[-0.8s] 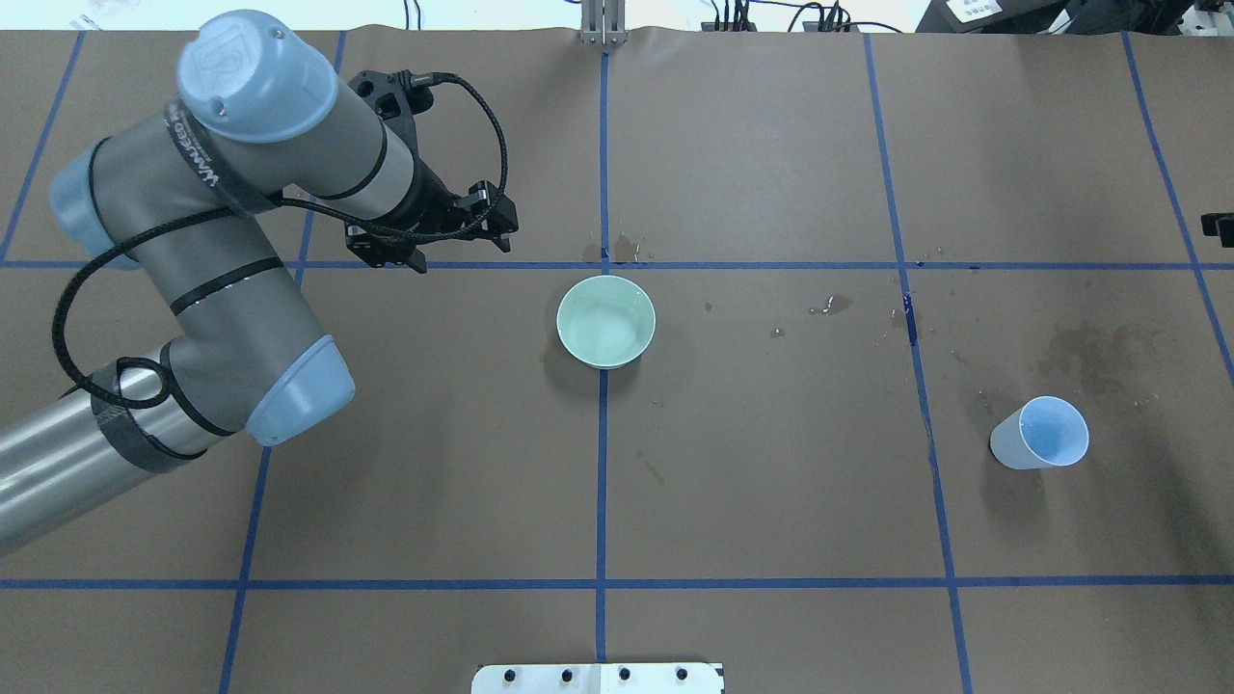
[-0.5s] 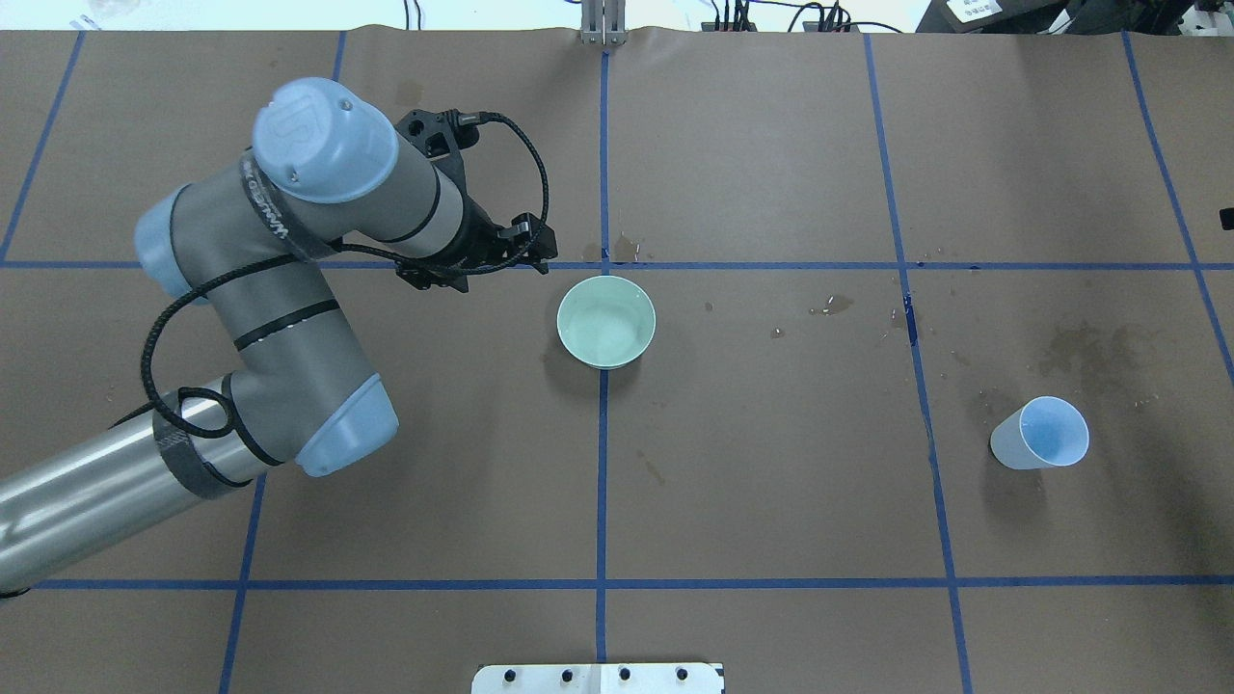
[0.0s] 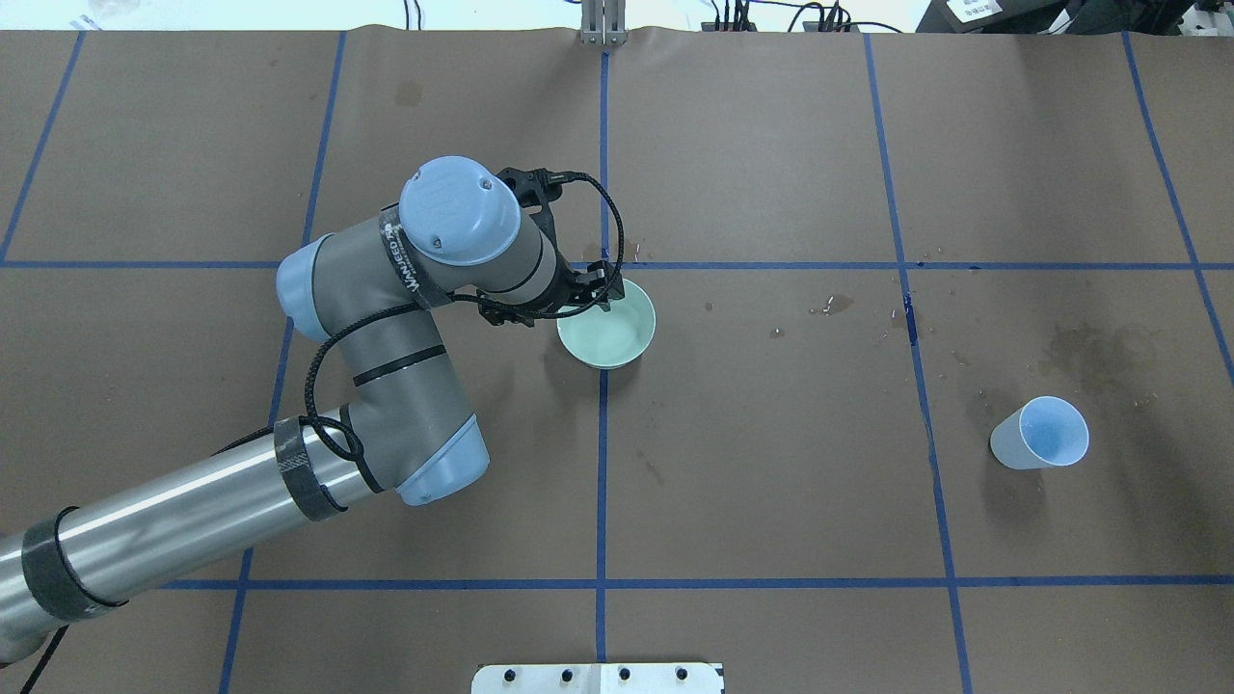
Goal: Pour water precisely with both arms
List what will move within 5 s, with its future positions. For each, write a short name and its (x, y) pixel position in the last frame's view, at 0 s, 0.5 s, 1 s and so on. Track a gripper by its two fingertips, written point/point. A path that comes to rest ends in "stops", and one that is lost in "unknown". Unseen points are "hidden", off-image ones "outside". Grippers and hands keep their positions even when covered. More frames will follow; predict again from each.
pale green bowl: (605, 322) (605, 322) (605, 322) (605, 322) (604, 318) (544, 280) (450, 224) (329, 253) (207, 282) (125, 316) (142, 362)
robot's left gripper: (531, 315)/(600, 301) (532, 325)/(597, 314) (541, 328)/(581, 321) (544, 330)/(574, 324) (561, 327)/(562, 327) (537, 285)/(538, 284) (397, 231)/(399, 231) (198, 226)/(199, 226) (97, 285)/(98, 285) (74, 314)/(76, 313) (101, 362)/(103, 361)

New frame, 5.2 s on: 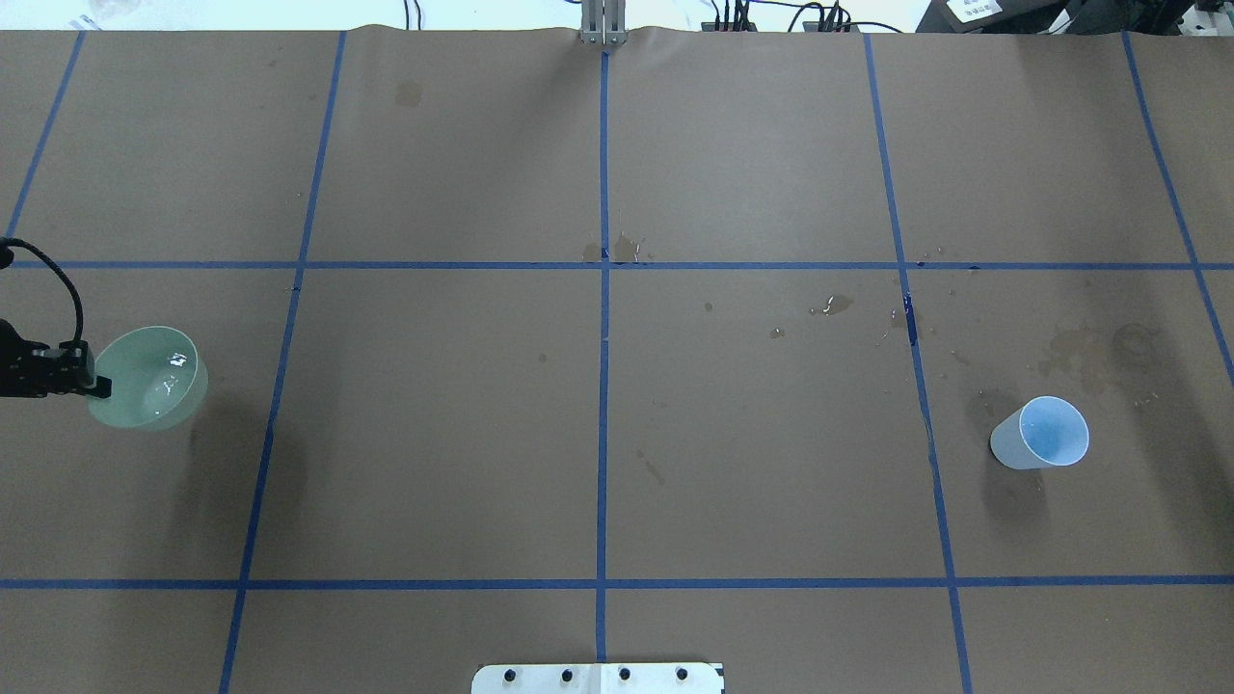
pale green bowl: (148, 378) (134, 426) (146, 440) (158, 451) (164, 461) stops
robot's left gripper: (101, 389)/(102, 389) (85, 440)/(87, 440) (98, 451)/(99, 451) (113, 460)/(114, 459) (100, 461)/(132, 455) (76, 456)/(148, 444) (6, 400)/(87, 400) outside outside outside outside

